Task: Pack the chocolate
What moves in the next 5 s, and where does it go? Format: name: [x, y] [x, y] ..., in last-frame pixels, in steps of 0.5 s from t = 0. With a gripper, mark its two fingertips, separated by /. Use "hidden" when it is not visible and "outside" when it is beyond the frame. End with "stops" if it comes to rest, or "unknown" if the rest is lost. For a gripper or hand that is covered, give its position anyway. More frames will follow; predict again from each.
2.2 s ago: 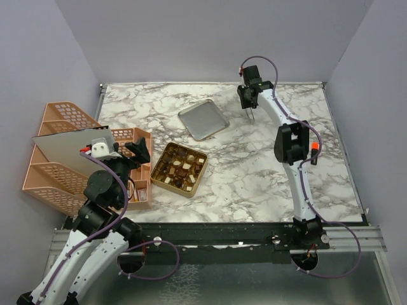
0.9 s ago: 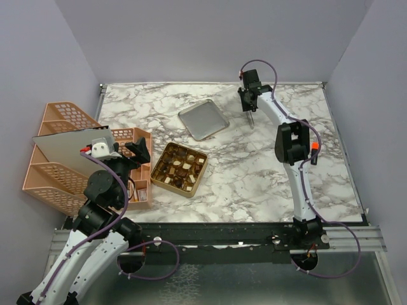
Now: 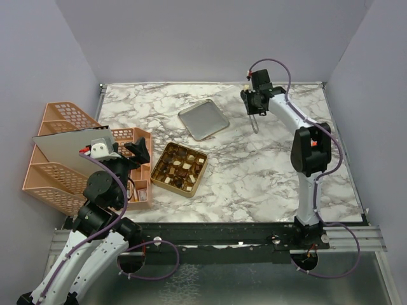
metal tongs with black tips: [249, 112] [238, 117] [208, 140] [195, 166] [189, 181] [185, 185] [184, 186] [182, 186] [182, 186] [183, 182] [198, 171]
small brown chocolate piece: [243, 93] [227, 96] [190, 119] [173, 148] [166, 165] [162, 171] [160, 173] stops
robot's right gripper: [250, 113]/[253, 113] [239, 117]/[242, 116] [210, 141]/[213, 139] [194, 172]/[196, 170] [190, 184]/[192, 182] [186, 186]/[188, 184] [184, 188]/[187, 185] [183, 188]/[186, 185] [182, 189]/[186, 185] [183, 184]/[186, 181] [197, 174]/[201, 171]

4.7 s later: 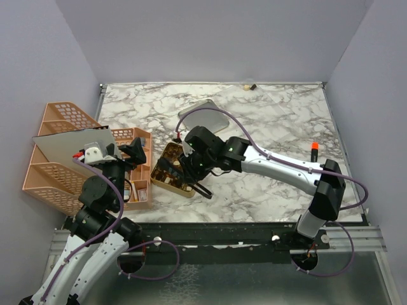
metal tongs with black tips: [184, 179] [207, 165] [232, 171] [243, 174] [247, 175] stops
robot's right gripper: [185, 181]/[189, 178] [206, 168]/[211, 165] [233, 174]/[238, 172] [243, 178]/[248, 177] [245, 179]/[252, 179] [237, 172]/[255, 172] [220, 138]/[231, 142] [215, 127]/[219, 131] [216, 129]/[219, 133] [215, 131]/[217, 134] [215, 133]/[215, 133]

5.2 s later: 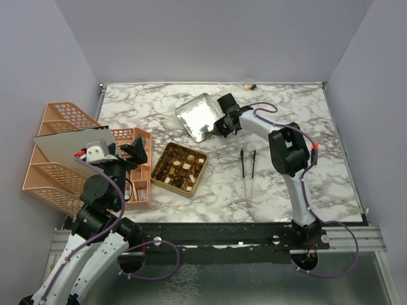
yellow bear-print tin lid with silver inside: [200, 118] [193, 105] [191, 107] [197, 140] [196, 142] [196, 142] [188, 139] [187, 137] [185, 133] [184, 130] [184, 129]
robot's left gripper: [114, 143]/[139, 137] [122, 142]/[147, 137] [137, 132]/[160, 129] [164, 131]/[180, 129] [177, 133]/[184, 132] [181, 132]/[184, 132] [173, 129]/[175, 128] [171, 128]/[174, 127] [169, 126]/[171, 125] [166, 125]/[167, 123] [165, 125]/[167, 123]
robot's right gripper: [214, 133]/[214, 133] [208, 122]/[208, 122] [211, 117]/[211, 117] [216, 140]/[216, 140] [215, 140]/[215, 140] [214, 140]/[217, 140] [220, 125]/[227, 120] [198, 152]/[205, 130] [188, 166]/[192, 151] [190, 156]/[194, 147] [191, 150]/[194, 145]

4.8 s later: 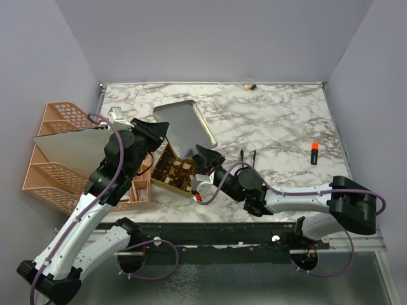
yellow bear-print tin lid with silver inside: [184, 129] [183, 130] [190, 133] [177, 141] [176, 139] [165, 146] [167, 151] [169, 157] [173, 161] [177, 165] [179, 168]
robot's left gripper: [165, 125]/[167, 123] [164, 125]/[166, 123] [154, 129]/[167, 119] [147, 119]/[170, 113] [148, 117]/[172, 112] [151, 125]/[173, 121] [152, 132]/[173, 128] [150, 145]/[170, 141] [147, 153]/[167, 150] [147, 155]/[167, 152] [152, 155]/[170, 153]
robot's right gripper: [191, 152]/[194, 146] [192, 149]/[192, 149] [193, 154]/[193, 153] [183, 155]/[184, 155] [179, 144]/[180, 143] [171, 142]/[172, 142] [178, 145]/[178, 145] [180, 152]/[180, 152] [184, 157]/[184, 157] [190, 163]/[191, 164] [198, 161]/[202, 167]

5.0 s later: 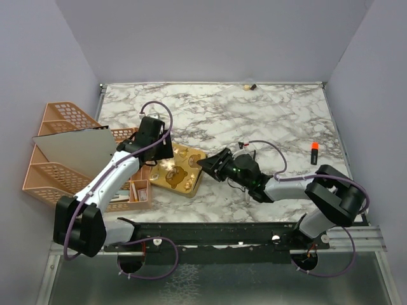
yellow bear-print tin lid with silver inside: [179, 168] [179, 168] [179, 168] [180, 168] [180, 168] [186, 166] [193, 164] [197, 163] [196, 164] stops
gold tin of chocolates: [179, 170] [179, 170] [179, 170] [179, 170] [180, 170] [186, 168] [193, 167] [197, 166] [196, 166] stops
robot's left gripper: [152, 155]/[170, 153] [153, 153]/[170, 150] [158, 155]/[174, 152] [162, 152]/[176, 149] [163, 152]/[176, 149] [164, 153]/[175, 150] [174, 155]/[179, 153] [170, 145]/[178, 142] [176, 166]/[183, 163] [174, 165]/[181, 162] [164, 131]/[178, 128]
robot's right gripper: [198, 161]/[202, 167] [204, 159]/[212, 165] [202, 167]/[208, 171] [200, 164]/[204, 166] [204, 164]/[207, 166] [206, 163]/[208, 164] [219, 154]/[221, 156] [217, 147]/[222, 149] [220, 166]/[223, 167] [217, 168]/[220, 169] [221, 143]/[234, 144]

